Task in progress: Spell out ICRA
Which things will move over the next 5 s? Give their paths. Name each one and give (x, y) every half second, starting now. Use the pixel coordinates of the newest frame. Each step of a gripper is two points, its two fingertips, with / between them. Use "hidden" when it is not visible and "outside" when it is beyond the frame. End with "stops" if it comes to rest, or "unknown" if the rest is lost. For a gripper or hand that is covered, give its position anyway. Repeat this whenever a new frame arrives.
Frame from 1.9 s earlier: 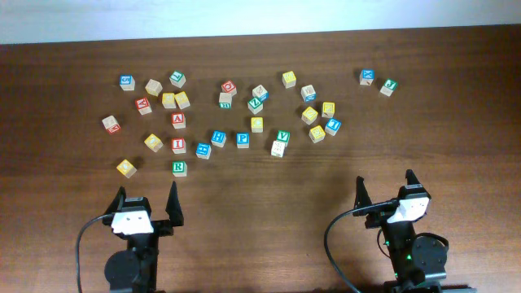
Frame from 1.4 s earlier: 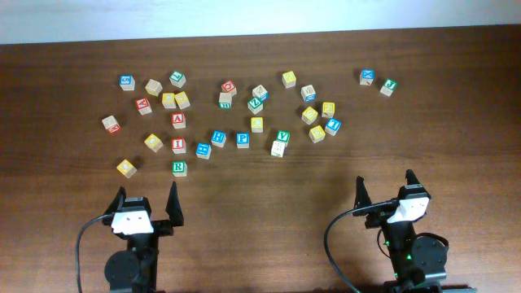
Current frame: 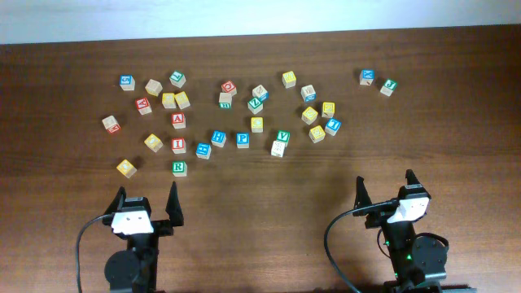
robot's left gripper: (124, 188)/(169, 184) (138, 183)/(182, 186) (118, 170)/(184, 209) (161, 128)/(203, 136) (178, 157)/(219, 156) (170, 180)/(214, 179) (155, 179)/(198, 171) (139, 173)/(180, 159) (152, 142)/(181, 133) (164, 140)/(189, 137) (169, 143)/(189, 142)

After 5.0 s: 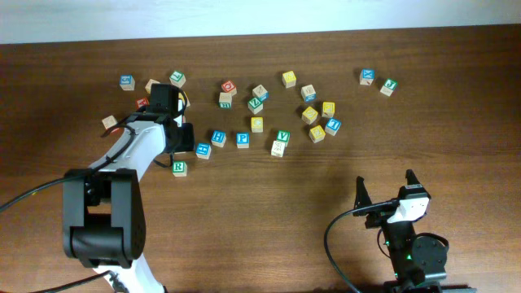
red letter I block: (178, 146) hidden hidden hidden (251, 186) hidden hidden hidden hidden (239, 191) (239, 191)
robot's left gripper: (169, 143)/(189, 142) (172, 147)/(187, 145) (176, 144)/(184, 144) (179, 125)/(186, 123) (245, 179)/(253, 180) (231, 185)/(238, 184) (234, 188)/(245, 187) (235, 188)/(244, 187) (226, 190)/(250, 187) (223, 160)/(261, 158) (151, 135)/(194, 117)

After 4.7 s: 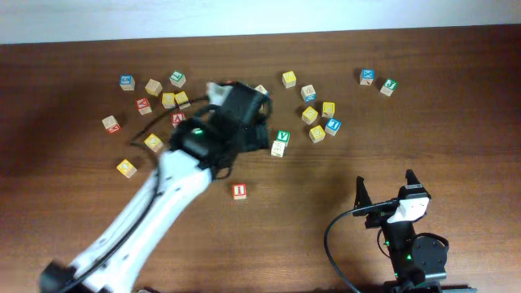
robot's left gripper: (214, 134)/(257, 128) (129, 145)/(170, 122) (116, 144)/(156, 125) (120, 141)/(162, 127) (117, 144)/(158, 130) (126, 147)/(166, 134) (146, 145)/(183, 136) (112, 159)/(152, 138) (111, 169)/(151, 145) stops
robot's right gripper: (360, 178)/(401, 173) (360, 178)/(401, 173) (360, 178)/(401, 173) (360, 178)/(401, 173) (360, 178)/(401, 173) (360, 178)/(401, 173) (360, 178)/(401, 173) (360, 178)/(401, 173) (360, 178)/(401, 173) (319, 217)/(344, 184) (345, 178)/(385, 143)

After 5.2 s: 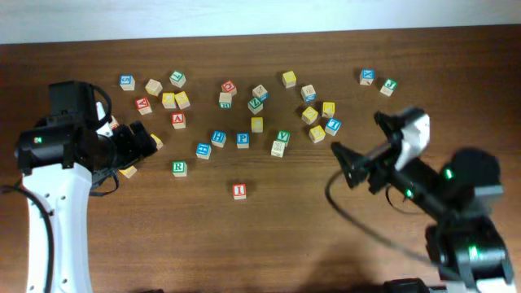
robot's left gripper: (111, 169)/(151, 145) (111, 169)/(151, 145) (111, 169)/(151, 145) (111, 169)/(151, 145) (112, 161)/(150, 136) (156, 148)/(193, 127) (112, 161)/(148, 132) (76, 198)/(110, 161) stops
robot's right gripper: (335, 144)/(371, 120) (309, 145)/(330, 136) (331, 137)/(367, 146) (398, 136)/(432, 162) (398, 136)/(432, 162) (398, 136)/(432, 162) (398, 136)/(432, 162) (384, 124)/(414, 150) (262, 117)/(298, 123) (252, 116)/(289, 122) (247, 99)/(283, 104)

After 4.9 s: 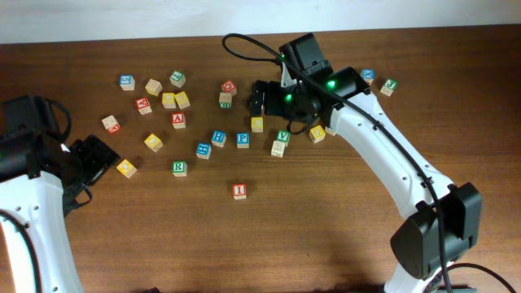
yellow letter C block: (257, 125) (257, 125) hidden hidden hidden hidden hidden hidden hidden hidden (259, 190)
robot's right gripper: (248, 104)/(285, 110) (255, 105)/(283, 106) (247, 121)/(269, 119) (250, 125)/(260, 124) (254, 114)/(260, 113) (289, 130)/(296, 129) (255, 188)/(261, 187) (252, 192)/(261, 190) (249, 193)/(262, 191) (248, 188)/(261, 186) (252, 171)/(269, 169)

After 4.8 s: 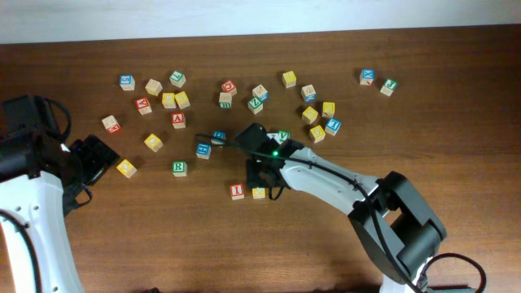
green letter R block: (179, 168) (179, 168) (179, 168) (179, 168) (179, 169) (180, 169) (182, 169) (217, 162) (246, 155) hidden hidden
robot's left gripper: (76, 198)/(110, 161) (76, 198)/(110, 162) (80, 196)/(114, 159) (121, 173)/(159, 149) (160, 163)/(198, 153) (171, 166)/(190, 165) (175, 170)/(186, 170) (185, 160)/(192, 160) (260, 162)/(266, 161) (280, 182)/(287, 182) (268, 186)/(275, 185)
robot's right gripper: (251, 178)/(268, 177) (231, 132)/(259, 127) (347, 100)/(391, 112) (347, 98)/(390, 110) (354, 96)/(399, 108) (359, 95)/(404, 106) stops

